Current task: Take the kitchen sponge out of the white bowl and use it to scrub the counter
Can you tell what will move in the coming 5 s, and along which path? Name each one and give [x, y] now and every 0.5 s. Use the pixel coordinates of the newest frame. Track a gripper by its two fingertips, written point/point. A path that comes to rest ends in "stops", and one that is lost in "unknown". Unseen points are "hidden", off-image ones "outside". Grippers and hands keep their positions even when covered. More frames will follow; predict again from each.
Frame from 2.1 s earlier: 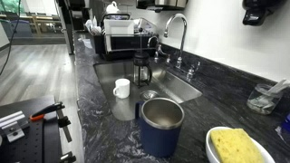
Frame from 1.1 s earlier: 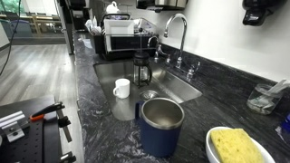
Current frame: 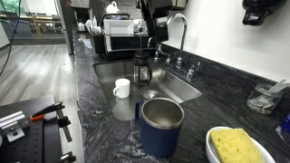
yellow sponge: [236, 148] [236, 148] [236, 148] [236, 148] [236, 148] [236, 148] [236, 148] [236, 148] [236, 148] [237, 148] [243, 148]
black robot gripper: [163, 41]/[153, 44] [224, 52]/[202, 53] [239, 56]/[212, 58] [236, 83]/[211, 76] [234, 105]/[211, 91] [235, 121]/[212, 101] [237, 134]/[215, 109] [244, 140]/[220, 112] [242, 143]/[221, 117] [238, 144]/[224, 125] [242, 141]/[232, 128]

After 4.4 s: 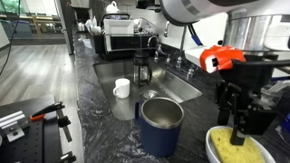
yellow sponge: [236, 148] [241, 148] [247, 148] [254, 143] [256, 129] [251, 118] [249, 115] [255, 118] [249, 116] [231, 106] [238, 111]
white bowl: [239, 152] [241, 154] [243, 157] [246, 158] [249, 158] stops
black robot gripper: [237, 144]/[222, 125] [241, 142]/[230, 128] [245, 139]/[238, 131] [251, 133]/[247, 129] [255, 118]/[250, 115] [251, 109]/[247, 106] [249, 106]/[245, 103] [254, 109]/[250, 106] [249, 106]/[244, 104] [231, 98]/[228, 95] [236, 102]/[233, 100]

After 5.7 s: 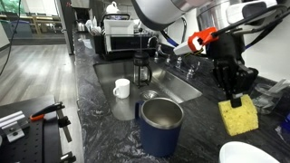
yellow sponge: [238, 115] [227, 122] [219, 128] [212, 126] [204, 115] [210, 119] [234, 136] [230, 129] [212, 114] [203, 114] [207, 125]
black robot gripper: [237, 107]/[233, 105] [225, 114]/[222, 112] [214, 121]/[212, 119] [205, 120]/[203, 119] [198, 111]/[196, 110] [204, 114]/[202, 113] [226, 130]/[223, 129] [222, 123]/[220, 122] [206, 110]/[204, 108] [196, 110]/[195, 109] [200, 119]/[198, 118]

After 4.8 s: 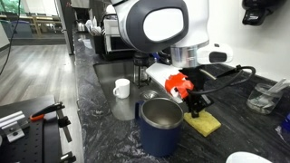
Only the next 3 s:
yellow sponge: [203, 123] [213, 129] [216, 119] [211, 115] [202, 121] [205, 129] [208, 130]
black robot gripper: [195, 117]/[194, 116] [206, 123]/[204, 121] [209, 114]/[207, 113] [204, 110]/[203, 109] [195, 116]/[194, 114] [198, 122]/[197, 121] [203, 122]/[195, 114]

